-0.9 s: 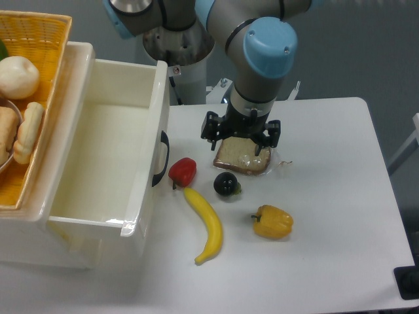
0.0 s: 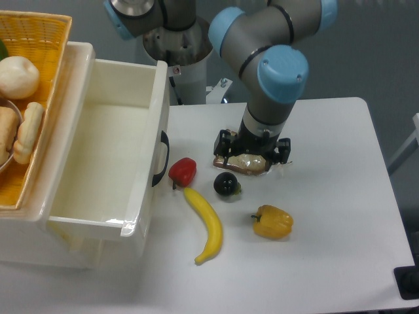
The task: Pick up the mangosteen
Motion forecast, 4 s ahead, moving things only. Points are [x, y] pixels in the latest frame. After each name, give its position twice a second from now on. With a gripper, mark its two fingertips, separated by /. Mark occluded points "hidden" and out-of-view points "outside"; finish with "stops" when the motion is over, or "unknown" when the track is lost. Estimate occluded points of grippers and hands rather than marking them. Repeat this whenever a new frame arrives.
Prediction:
dark purple mangosteen: [227, 184] [227, 184] [227, 184] [227, 184] [227, 184] [227, 184] [228, 184] [231, 183] [248, 176]
gripper: [264, 166]/[226, 161] [263, 179]/[228, 169] [250, 183]/[219, 168] [250, 190]/[219, 176] [245, 191]/[215, 176] [241, 191]/[211, 176] [234, 190]/[221, 183] [230, 186]/[228, 185] [245, 182]/[243, 181]

